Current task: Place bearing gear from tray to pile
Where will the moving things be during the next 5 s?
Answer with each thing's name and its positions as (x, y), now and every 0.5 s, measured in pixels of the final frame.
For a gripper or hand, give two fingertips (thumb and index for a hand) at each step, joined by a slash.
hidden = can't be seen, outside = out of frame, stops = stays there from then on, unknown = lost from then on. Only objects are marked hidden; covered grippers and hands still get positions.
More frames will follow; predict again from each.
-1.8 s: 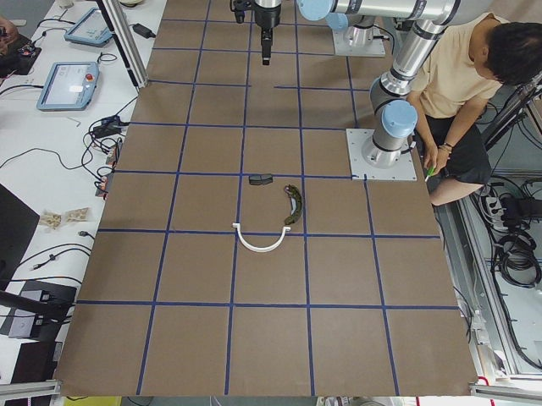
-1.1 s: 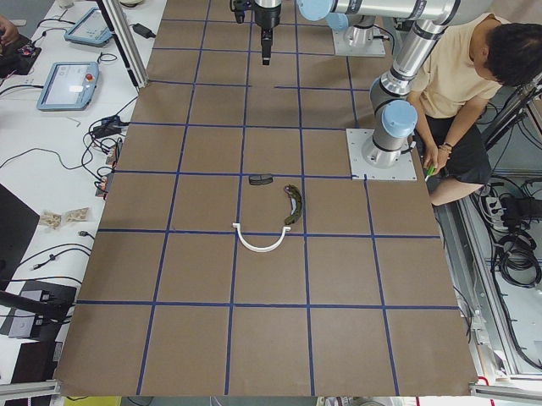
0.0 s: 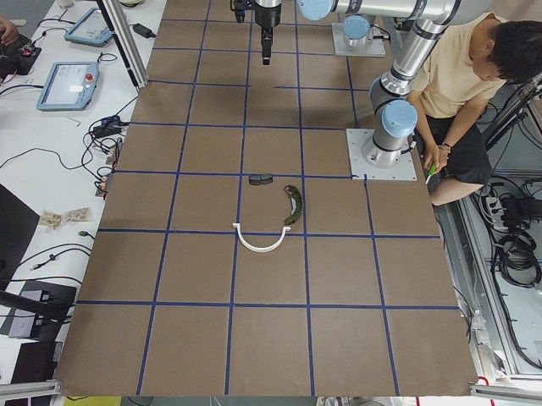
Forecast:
robot's left gripper: (266, 65)/(266, 48) (266, 64)/(267, 47) (267, 64)/(267, 47) (267, 65)/(267, 47) (268, 67)/(268, 50) (260, 69)/(259, 51) (249, 69)/(247, 53) (247, 80)/(246, 66) (249, 89)/(247, 76) (247, 92)/(246, 81) (245, 92)/(245, 85)
robot's right gripper: outside (248, 32)/(252, 30) (245, 75)/(249, 74) (245, 85)/(250, 83) (233, 73)/(248, 68) (232, 21)/(246, 14) outside outside outside outside outside

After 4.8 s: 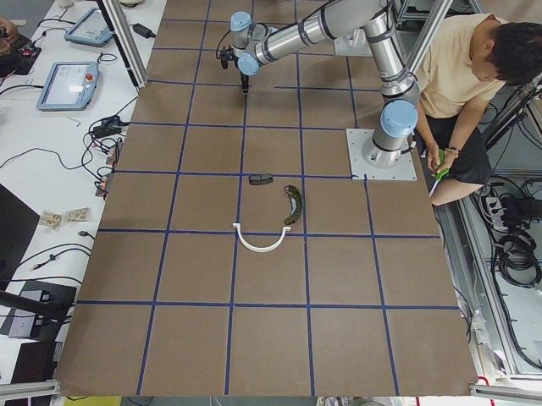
small black bearing gear: (245, 87) (245, 87) (242, 104) (239, 131) (245, 163) (251, 194) (255, 205) stops
hand of seated person on the right: (440, 165)/(438, 173) (437, 164)/(435, 173) (436, 161)/(436, 171) (438, 157)/(439, 167) (437, 153)/(438, 164) (436, 149)/(437, 162) (438, 147)/(442, 159) stops
robot's left gripper: (246, 93)/(245, 82) (245, 91)/(245, 87) (245, 102)/(245, 98) (238, 132)/(239, 128) (239, 171)/(240, 166) (251, 197)/(252, 192) (256, 203)/(258, 187) (246, 165)/(250, 145) (243, 108)/(244, 90) (253, 67)/(252, 51) (262, 58)/(261, 42)

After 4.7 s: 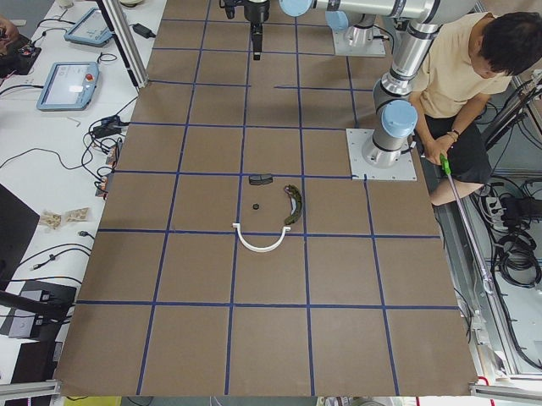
robot's left gripper: (257, 61)/(255, 44) (264, 60)/(264, 43) (263, 65)/(262, 48) (264, 66)/(262, 49) (263, 65)/(262, 48) (264, 65)/(263, 48) (263, 64)/(262, 48) (254, 68)/(250, 50) (244, 71)/(240, 55) (245, 77)/(240, 64) (248, 86)/(242, 73)
robot's right gripper: outside outside outside outside (255, 24)/(259, 22) (246, 68)/(250, 67) (244, 78)/(250, 76) (230, 35)/(245, 28) outside outside outside

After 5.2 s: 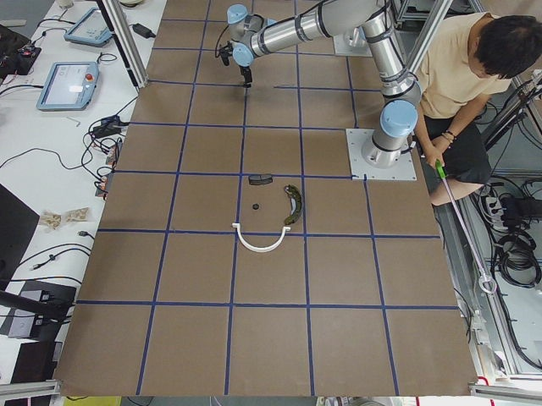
small black bearing gear: (246, 84) (246, 84) (241, 84) (234, 84) (236, 112) (239, 140) (244, 161) (249, 180) (253, 193) (254, 195) (256, 197)
robot's left gripper: (249, 87)/(244, 76) (247, 86)/(244, 79) (245, 84)/(244, 81) (235, 86)/(234, 82) (228, 110)/(229, 106) (239, 142)/(240, 137) (247, 172)/(248, 167) (252, 191)/(253, 186) (255, 194)/(257, 190) (254, 196)/(256, 190) (251, 194)/(254, 183)

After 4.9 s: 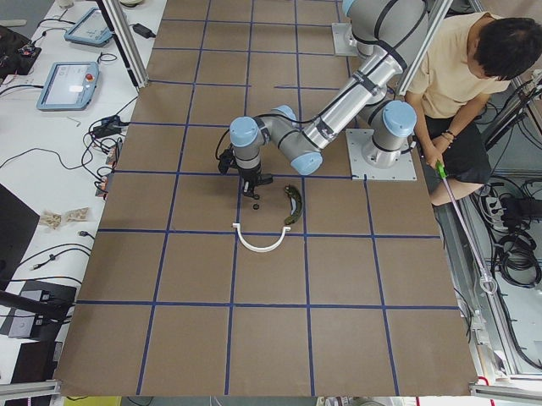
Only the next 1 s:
robot's left gripper: (252, 196)/(255, 185) (239, 152)/(245, 134) (246, 74)/(248, 57)

